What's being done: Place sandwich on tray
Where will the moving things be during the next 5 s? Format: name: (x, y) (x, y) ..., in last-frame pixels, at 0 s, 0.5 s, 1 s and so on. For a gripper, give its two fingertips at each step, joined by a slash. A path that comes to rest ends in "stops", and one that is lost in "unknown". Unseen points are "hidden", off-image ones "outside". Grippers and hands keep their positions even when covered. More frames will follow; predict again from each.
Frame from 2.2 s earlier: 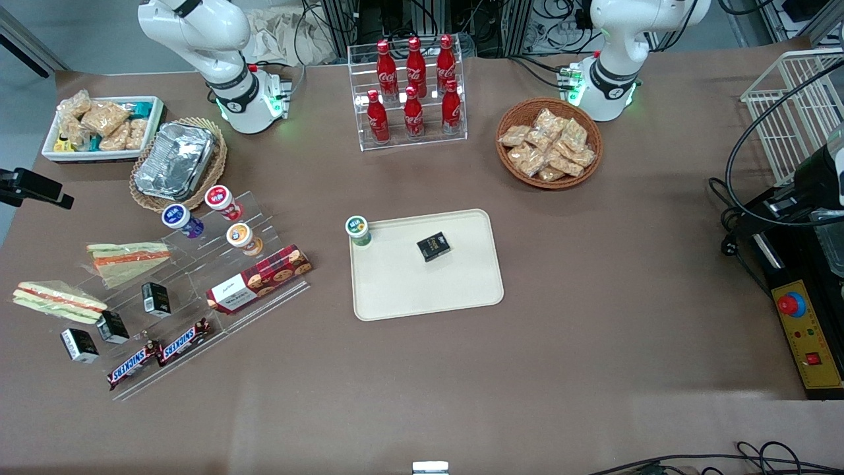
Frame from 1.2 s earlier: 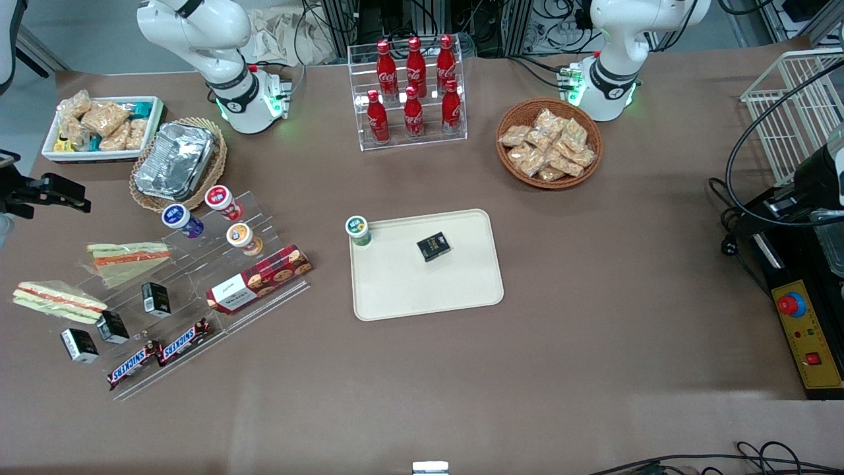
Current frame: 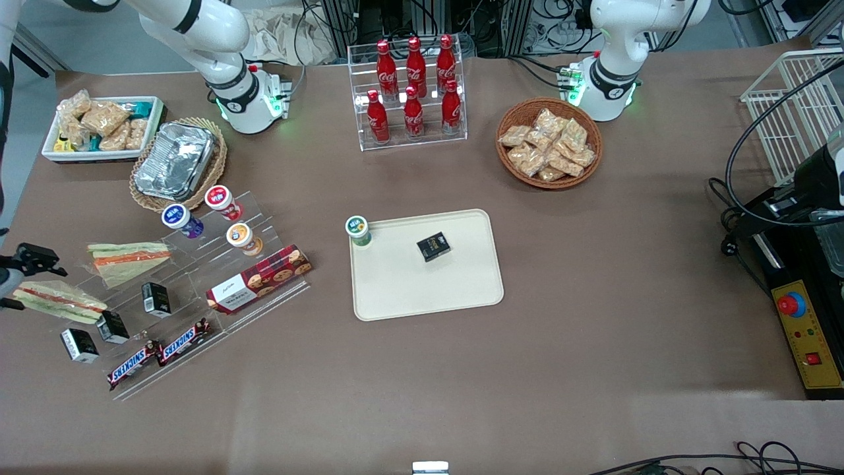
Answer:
wrapped triangular sandwich: (59, 301) (59, 301) (59, 305) (61, 301) (62, 298) (64, 296) (69, 294) (79, 287) (88, 280) (134, 269) (252, 255)
gripper: (25, 304)/(64, 274) (40, 314)/(72, 282) (39, 317)/(72, 285) (19, 318)/(56, 285) (24, 308)/(58, 275) (43, 302)/(73, 271) (56, 296)/(74, 277) (43, 299)/(57, 285) (33, 288)/(42, 278) (118, 284)/(121, 273) (233, 271)/(231, 261)

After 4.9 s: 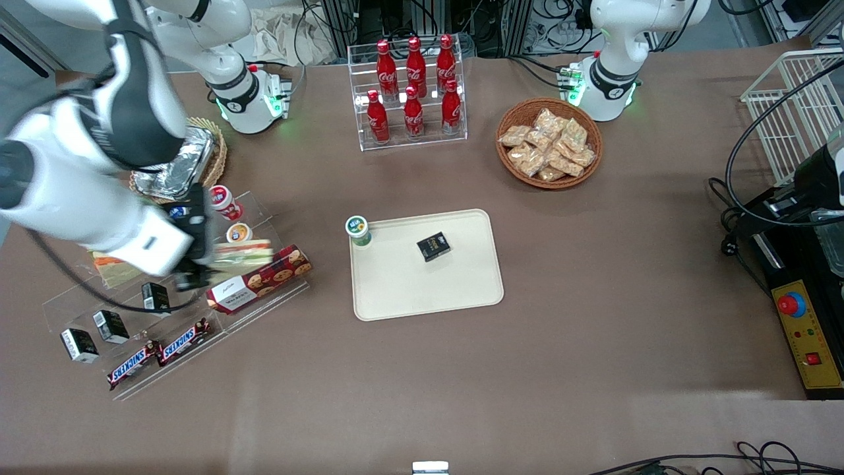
wrapped triangular sandwich: (237, 255) (327, 255) (400, 265) (424, 270) (426, 278) (420, 298) stops
gripper: (216, 272)/(215, 262) (306, 271)/(303, 262) (386, 277)/(384, 269) (413, 279)/(411, 272) (413, 284)/(412, 276) (408, 305)/(407, 296) (407, 316)/(405, 286) (341, 301)/(355, 263) (176, 319)/(216, 286) (81, 273)/(129, 260) (51, 218)/(101, 209)

